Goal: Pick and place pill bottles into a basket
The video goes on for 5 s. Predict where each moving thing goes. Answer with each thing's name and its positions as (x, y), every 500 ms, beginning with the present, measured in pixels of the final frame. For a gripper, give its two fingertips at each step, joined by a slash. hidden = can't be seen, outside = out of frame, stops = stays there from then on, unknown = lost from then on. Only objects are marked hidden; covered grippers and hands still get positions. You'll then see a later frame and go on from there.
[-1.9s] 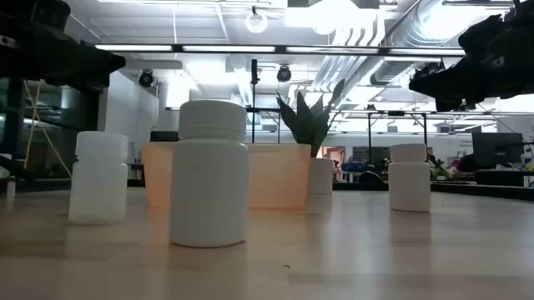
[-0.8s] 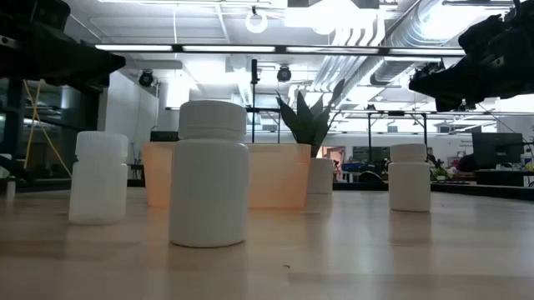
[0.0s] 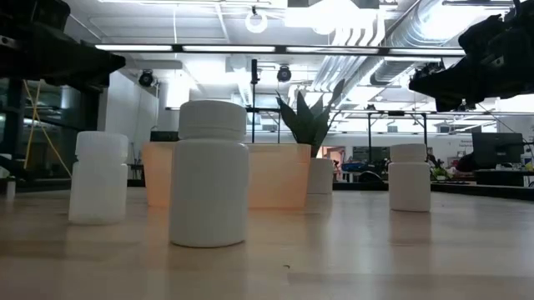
robot's left gripper: (124, 61)/(106, 54) (124, 61)/(106, 54) (124, 61)/(106, 54) (124, 61)/(106, 54) (124, 61)/(106, 54) (124, 61)/(106, 54) (125, 61)/(107, 54) (125, 61)/(107, 54) (125, 61)/(107, 54) (129, 62)/(114, 53) (133, 55)/(121, 46)
robot's right gripper: (411, 87)/(410, 88) (411, 87)/(410, 88) (411, 87)/(410, 88) (411, 87)/(410, 88) (411, 87)/(410, 87) (411, 87)/(410, 88) (409, 90)/(409, 90) (407, 62)/(407, 63) (396, 13)/(387, 26) outside outside

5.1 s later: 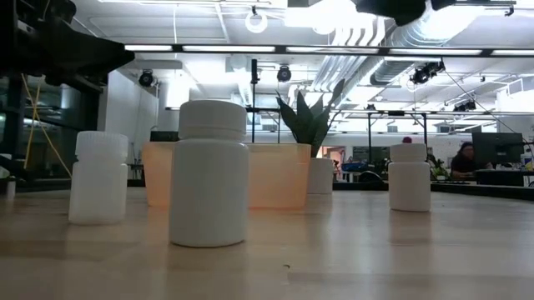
white pill bottle: (410, 178) (410, 178) (410, 178) (410, 178) (410, 178) (409, 178) (374, 135) (310, 102) hidden hidden hidden
robot's right gripper: outside/(358, 7) (393, 65)/(376, 78) (388, 136)/(373, 136) (409, 158)/(392, 159) (416, 162)/(400, 164) (411, 162)/(402, 163) (381, 117)/(371, 119) (312, 76)/(308, 80) (272, 106)/(267, 109) (278, 139)/(271, 142) (277, 158)/(270, 160)

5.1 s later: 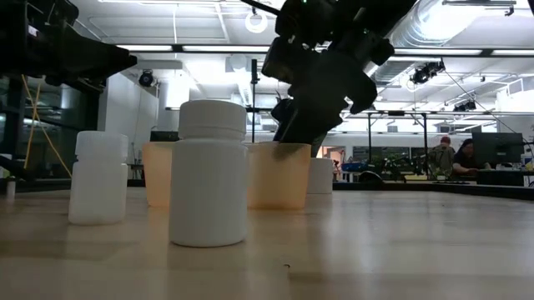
white pill bottle: (209, 174) (209, 174) (209, 174) (209, 174) (208, 174) (204, 174) (198, 168) (189, 135) (209, 90) (236, 147) (236, 166)
robot's right gripper: (276, 158)/(269, 160) (274, 124)/(266, 131) outside/(237, 31) (249, 38)/(201, 65) (235, 87)/(194, 104) (223, 127)/(188, 133) (215, 130)/(188, 134) (196, 93)/(180, 101) (214, 61)/(207, 67) (240, 119)/(237, 122) (227, 138)/(225, 141)

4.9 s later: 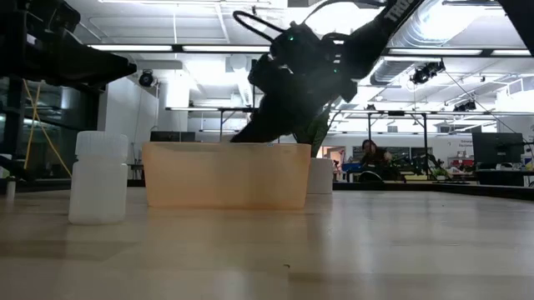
translucent white pill bottle: (98, 178) (98, 178) (98, 178) (98, 178) (98, 178) (98, 178) (98, 178) (137, 164) (175, 149) (206, 140) (210, 155)
robot's right gripper: (232, 140)/(229, 143) (221, 154)/(219, 155) (219, 154)/(221, 155) (194, 61)/(187, 75) (168, 34)/(160, 53) (100, 108)/(96, 119) (97, 150)/(93, 155) (91, 150)/(90, 151) (170, 22)/(162, 30) (201, 117)/(199, 120) (211, 137)/(210, 139)

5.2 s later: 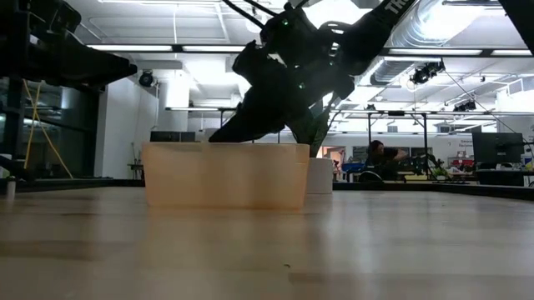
robot's left gripper: (136, 69)/(127, 62) (136, 69)/(127, 62) (136, 69)/(127, 62) (136, 69)/(127, 62) (136, 69)/(127, 62) (136, 55)/(126, 47) outside (167, 22)/outside (2, 30)/outside outside outside/(3, 55)
robot's right gripper: (211, 140)/(210, 142) (210, 143)/(208, 145) (281, 54)/(279, 58) (400, 36)/(400, 36) (425, 40)/(424, 41) (421, 50)/(421, 50) (421, 52)/(420, 52) (418, 57)/(417, 58) (412, 62)/(412, 62) (412, 64)/(412, 64) (413, 70)/(413, 70)

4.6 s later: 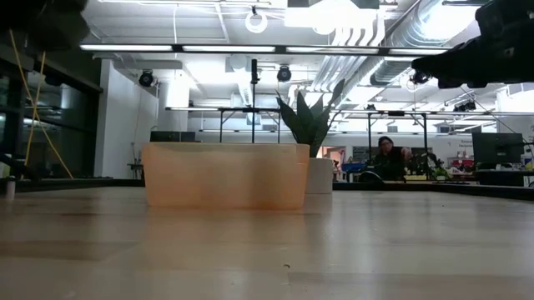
white pill bottle: hidden hidden hidden hidden hidden hidden (50, 117) (149, 96) (215, 117) (214, 163) hidden
robot's left gripper: outside outside outside outside outside outside outside (158, 70)/(176, 54) (211, 108)/(228, 101) (210, 153)/(226, 151) (213, 159)/(234, 155)
robot's right gripper: (413, 65)/(413, 65) (413, 70)/(413, 70) (413, 74)/(413, 74) stops

